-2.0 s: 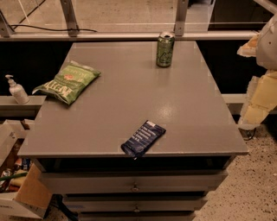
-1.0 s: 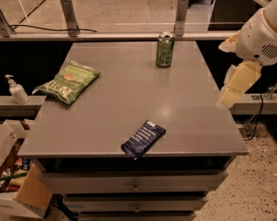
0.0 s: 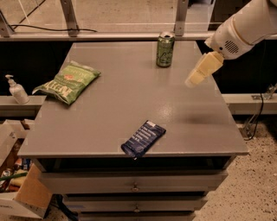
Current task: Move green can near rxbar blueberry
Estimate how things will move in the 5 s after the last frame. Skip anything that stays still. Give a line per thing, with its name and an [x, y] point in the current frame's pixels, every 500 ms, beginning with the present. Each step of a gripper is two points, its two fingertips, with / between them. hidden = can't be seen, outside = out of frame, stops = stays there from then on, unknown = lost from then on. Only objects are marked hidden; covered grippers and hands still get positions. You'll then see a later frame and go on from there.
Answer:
green soda can: [165, 50] [165, 50] [165, 50] [165, 50] [165, 50] [165, 50] [165, 50] [165, 50] [167, 50] [175, 49] [180, 50]
robot gripper: [190, 83]/[206, 42] [185, 79]/[204, 41] [179, 76]/[198, 41] [172, 73]/[191, 42] [165, 70]/[184, 43] [158, 63]/[176, 40] [152, 55]/[167, 36] [152, 51]/[163, 38] [157, 49]/[162, 41] [166, 49]/[169, 41] [172, 50]/[174, 41]

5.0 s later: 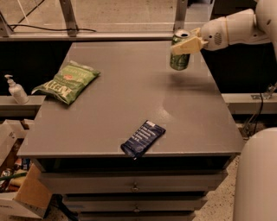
green soda can: [180, 50] [179, 52] [178, 54] [179, 58] [177, 72] [179, 85] [179, 92] [179, 92] [175, 96] [172, 101] [173, 105]
robot gripper: [172, 50]/[174, 41] [171, 52]/[173, 43] [170, 54]/[172, 45] [171, 58]/[173, 48] [169, 71]/[171, 60] [171, 84]/[174, 73] [171, 91]/[174, 79] [171, 90]/[173, 79] [168, 95]/[170, 83] [165, 101]/[168, 88] [166, 106]/[169, 92]

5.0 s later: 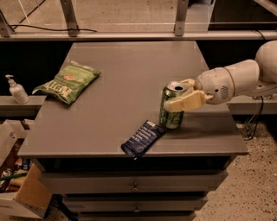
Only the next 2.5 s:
robot gripper: [166, 106]/[169, 92] [167, 106]/[169, 92] [168, 109]/[169, 92] [173, 115]/[168, 91] [183, 123]/[169, 88] [203, 118]/[191, 83]

